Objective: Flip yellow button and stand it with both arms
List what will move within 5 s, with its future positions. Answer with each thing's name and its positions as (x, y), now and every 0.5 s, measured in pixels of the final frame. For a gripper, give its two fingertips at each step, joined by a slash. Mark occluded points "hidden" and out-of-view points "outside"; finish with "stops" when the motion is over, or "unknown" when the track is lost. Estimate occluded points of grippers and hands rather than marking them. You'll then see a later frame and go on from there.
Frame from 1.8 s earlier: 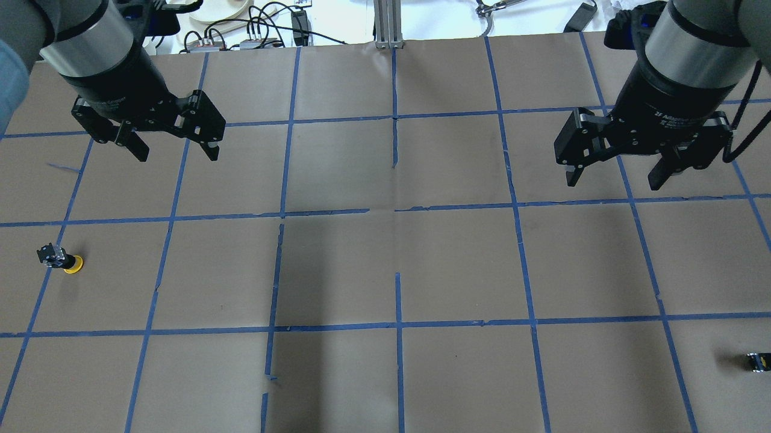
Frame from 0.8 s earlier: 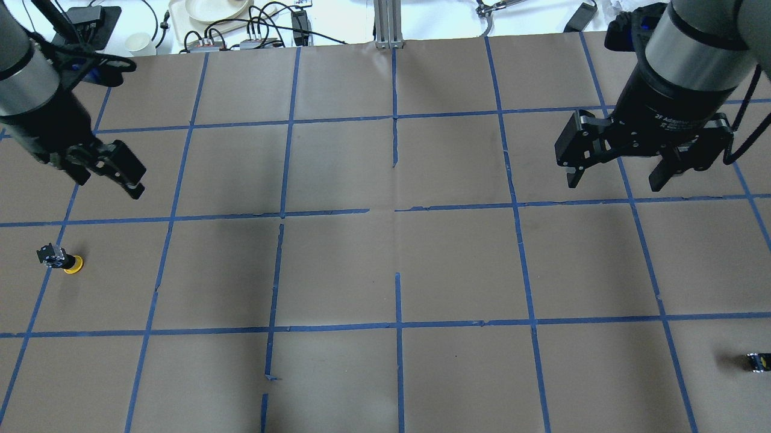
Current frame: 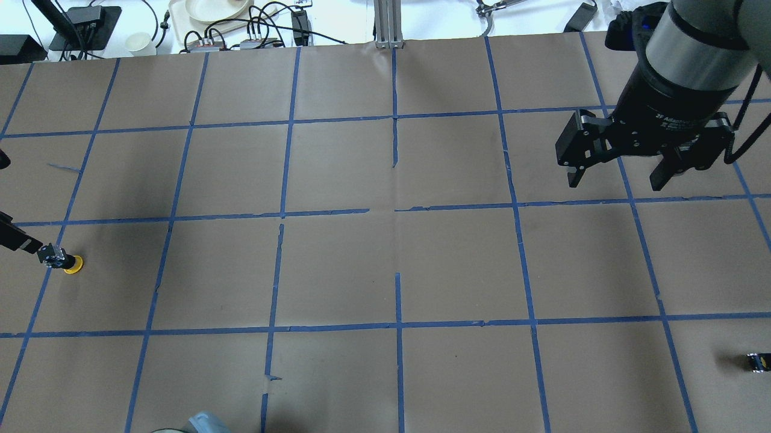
yellow push button: (60, 259) (60, 259) (60, 259) (60, 259) (60, 259) (93, 238) (142, 210) (251, 161) (343, 129) (379, 108) (394, 91)
robot's left gripper: (6, 223)/(35, 247) (15, 231)/(33, 261) (38, 236)/(52, 267) (46, 239)/(58, 269) (53, 245)/(58, 260) (70, 226)/(75, 241) (131, 199)/(136, 208) (244, 155)/(251, 151) (363, 118)/(370, 103) (401, 84)/(403, 61) (403, 79)/(405, 55)
robot's right gripper: (576, 182)/(651, 185) (575, 183)/(651, 186) (575, 191)/(651, 194) (575, 191)/(651, 195) (577, 189)/(652, 193) (576, 193)/(652, 197) (576, 189)/(652, 196) (566, 156)/(633, 186) (517, 95)/(559, 155) (487, 46)/(510, 124) (473, 11)/(486, 98)

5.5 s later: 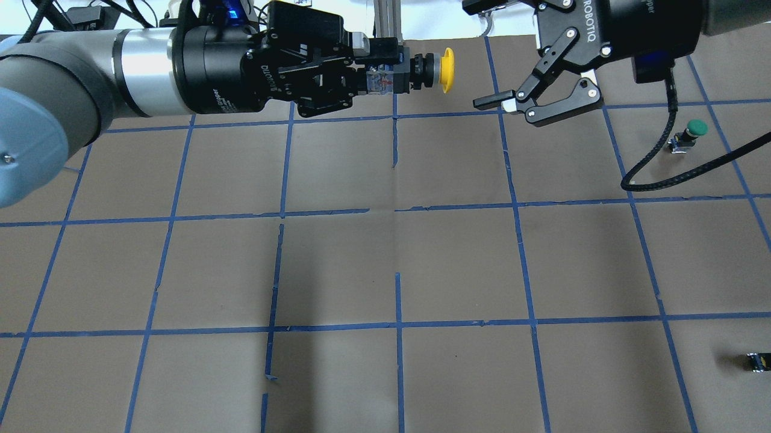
yellow push button: (410, 72) (410, 69) (410, 69) (410, 69) (410, 70) (412, 70) (449, 76) (524, 109) (607, 164) (664, 198) (702, 217)
robot's left gripper: (403, 76)/(405, 52) (403, 75)/(405, 50) (404, 75)/(406, 50) (404, 75)/(406, 50) (404, 77)/(406, 53) (396, 85)/(399, 37) (378, 115)/(392, 63) (342, 140)/(373, 106) (290, 166)/(333, 150) (207, 178)/(261, 176) (166, 163)/(225, 165)
robot's right gripper: (450, 23)/(462, 110) (434, 36)/(447, 120) (432, 37)/(445, 118) (430, 45)/(440, 114) (426, 60)/(432, 99) (429, 58)/(434, 98) (449, 57)/(456, 95) (531, 92)/(544, 120) (602, 151)/(623, 164) (664, 190)/(683, 187) (697, 214)/(709, 201)

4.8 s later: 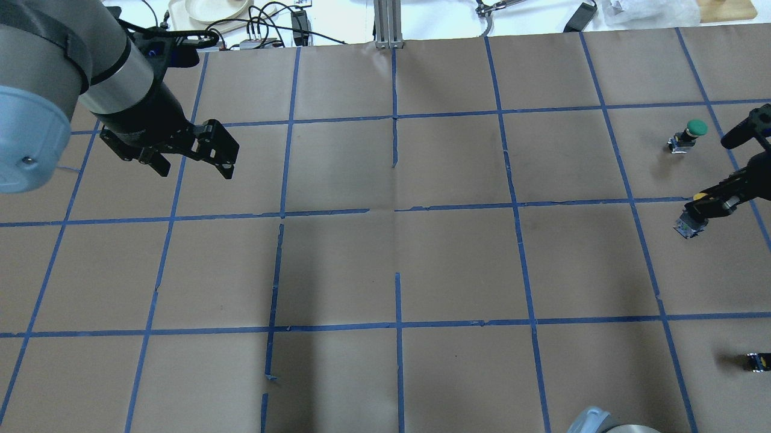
yellow push button: (695, 215) (718, 221) (722, 224) (725, 227) stops
robot's left gripper: (171, 172)/(230, 174) (166, 140)/(225, 142) (186, 138)/(243, 141) stops
robot's right gripper: (688, 208)/(703, 198) (714, 221)/(722, 205) (735, 228)/(740, 209) (727, 229)/(732, 210) (725, 235)/(730, 212) (726, 244)/(734, 212) (751, 239)/outside (729, 193)/outside (662, 141)/(725, 153) (578, 155)/(647, 169) (552, 170)/(624, 177)

